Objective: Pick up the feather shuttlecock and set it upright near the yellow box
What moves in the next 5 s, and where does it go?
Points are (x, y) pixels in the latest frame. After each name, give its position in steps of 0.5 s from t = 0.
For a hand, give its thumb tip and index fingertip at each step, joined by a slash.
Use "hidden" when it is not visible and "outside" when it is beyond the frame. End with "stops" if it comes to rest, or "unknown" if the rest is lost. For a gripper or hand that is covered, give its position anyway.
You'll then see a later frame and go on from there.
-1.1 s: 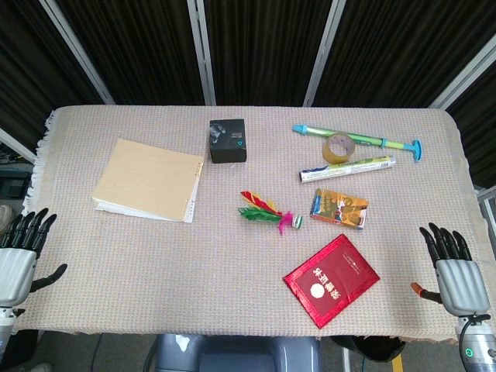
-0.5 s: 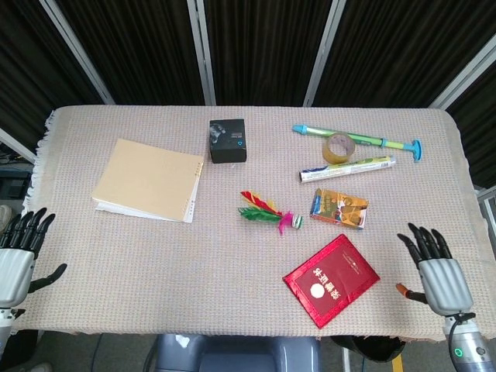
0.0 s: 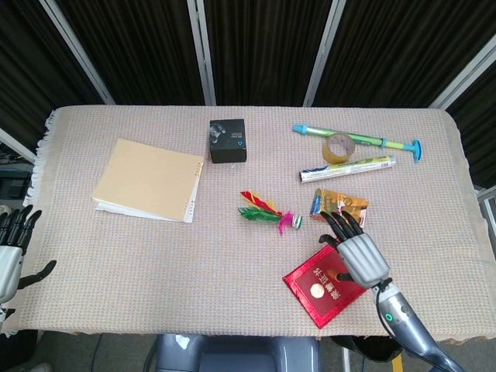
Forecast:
colorful feather shuttlecock: (271, 213) (271, 213) (271, 213) (271, 213) (271, 213) (270, 211) (270, 206) (305, 188) (322, 201) (321, 212) (316, 222)
left robot hand: (55, 261)/(40, 211) (52, 256)/(36, 206) (50, 251)/(32, 201) (43, 248)/(22, 198) (35, 247)/(12, 197) (36, 248)/(12, 198) (37, 249)/(14, 198) (44, 253)/(23, 203) (50, 255)/(31, 205) stops
right robot hand: (329, 272)/(320, 241) (299, 247)/(290, 225) (280, 235)/(271, 214) (265, 232)/(256, 213) (259, 228)/(253, 213) (260, 220)/(257, 209) (262, 211)/(262, 203) (314, 193)/(315, 186) (327, 203)/(330, 194) (327, 213)/(331, 203) (320, 225)/(323, 219)

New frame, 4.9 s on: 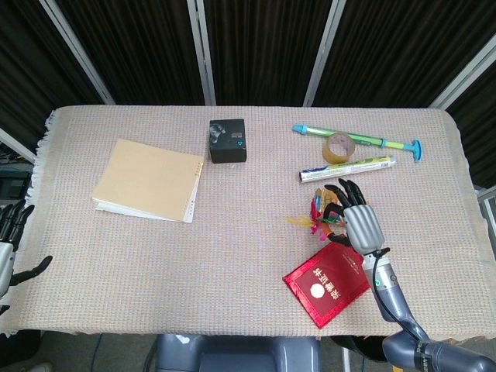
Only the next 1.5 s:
colorful feather shuttlecock: (318, 221) (311, 229) (310, 230) (315, 232)
right robot hand: (322, 224)/(325, 218) (312, 230)/(318, 225) (316, 234)/(321, 217) (323, 236)/(323, 198)

